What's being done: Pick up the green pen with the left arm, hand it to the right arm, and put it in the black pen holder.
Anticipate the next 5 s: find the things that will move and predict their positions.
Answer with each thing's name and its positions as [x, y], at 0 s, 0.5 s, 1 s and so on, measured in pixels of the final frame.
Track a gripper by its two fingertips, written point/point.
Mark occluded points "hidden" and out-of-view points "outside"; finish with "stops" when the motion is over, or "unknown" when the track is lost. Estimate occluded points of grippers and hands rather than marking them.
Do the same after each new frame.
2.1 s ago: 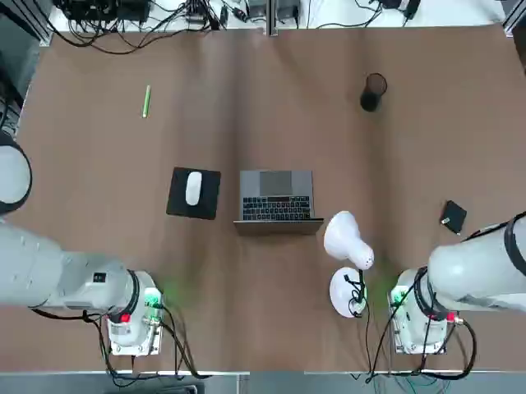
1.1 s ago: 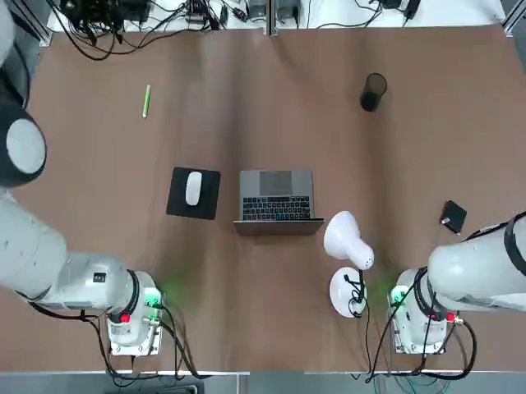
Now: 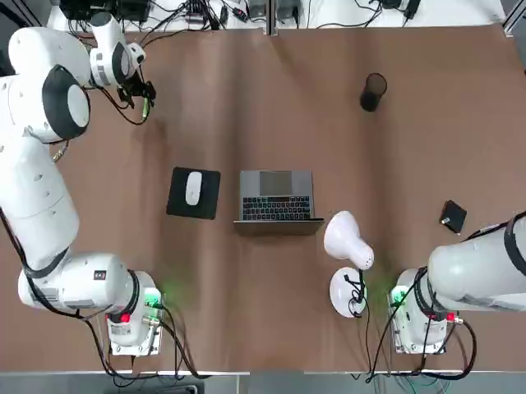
green pen: [146, 101] [146, 101] [147, 101] [154, 72] [178, 37] [212, 22] [246, 21] [262, 20] [273, 19] [285, 18] [288, 18]
left gripper: [133, 107]/[154, 104] [135, 115]/[153, 113] [144, 116]/[148, 114] [149, 87]/[154, 86] [169, 54]/[174, 52] [199, 41]/[204, 39] [230, 40]/[235, 38] [247, 40]/[252, 37] [259, 39]/[264, 36] [271, 38]/[276, 35] [274, 39]/[279, 35]

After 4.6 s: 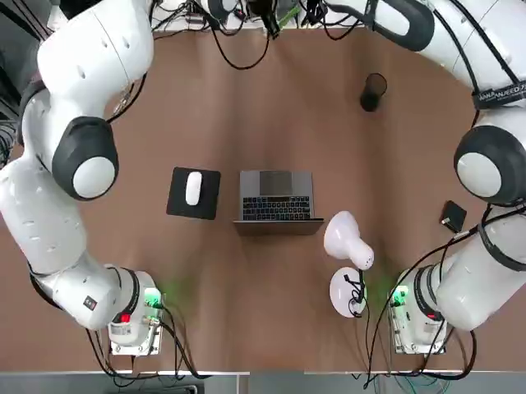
green pen: [287, 18] [288, 19] [289, 19] [290, 18] [295, 16] [321, 18] [357, 29] [374, 40] [380, 51] [383, 60] [381, 72]
left gripper: [274, 38]/[279, 34] [275, 39]/[280, 36] [275, 39]/[280, 35] [274, 37]/[280, 33] [263, 33]/[269, 23] [229, 24]/[236, 11] [202, 19]/[210, 7] outside outside outside [87, 19]/[115, 17]
right gripper: [307, 22]/[301, 4] [303, 22]/[299, 4] [300, 19]/[297, 5] [298, 15]/[297, 7] [304, 11]/[302, 5] [328, 7]/[325, 3] [360, 14]/[356, 12] [377, 26]/[372, 24] [383, 37]/[378, 36] [386, 47]/[381, 46] [384, 59]/[379, 57]

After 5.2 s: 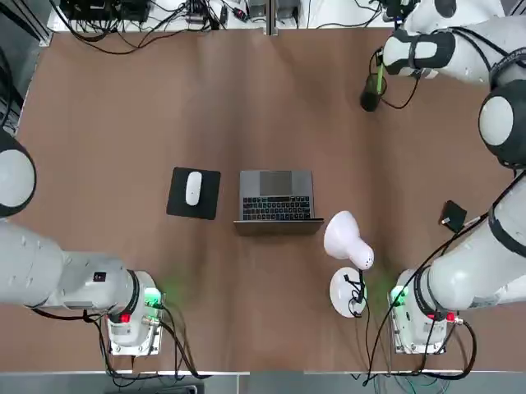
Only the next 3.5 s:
right gripper: [383, 65]/[378, 63] [382, 71]/[376, 70] [391, 62]/[371, 59] [394, 41]/[373, 38] outside outside outside outside

